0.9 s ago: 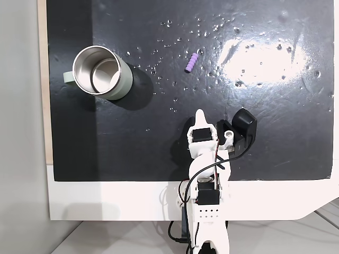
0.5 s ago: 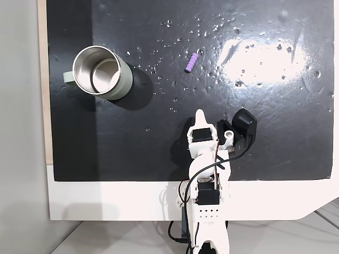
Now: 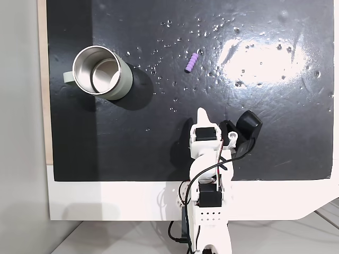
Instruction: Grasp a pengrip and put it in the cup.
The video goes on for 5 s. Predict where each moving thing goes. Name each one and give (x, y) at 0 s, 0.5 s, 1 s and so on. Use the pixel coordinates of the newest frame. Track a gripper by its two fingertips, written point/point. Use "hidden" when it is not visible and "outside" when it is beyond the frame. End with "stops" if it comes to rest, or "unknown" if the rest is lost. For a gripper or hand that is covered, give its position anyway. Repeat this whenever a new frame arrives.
gripper: (205, 109)/(205, 109) (209, 95)/(209, 95) (194, 80)/(194, 80) (183, 74)/(183, 74) (182, 76)/(181, 75) (193, 74)/(187, 69) (195, 72)/(184, 65) (197, 68)/(185, 62) (197, 70)/(189, 66) (198, 69)/(197, 68) (177, 68)/(177, 68)

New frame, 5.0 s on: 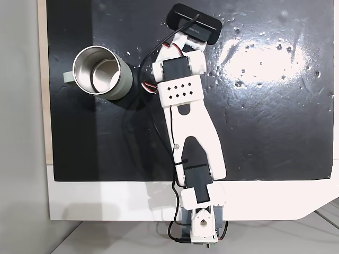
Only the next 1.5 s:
gripper: (177, 68)/(177, 68) (120, 70)/(119, 70) (90, 74)/(89, 74) (88, 75)/(75, 68)

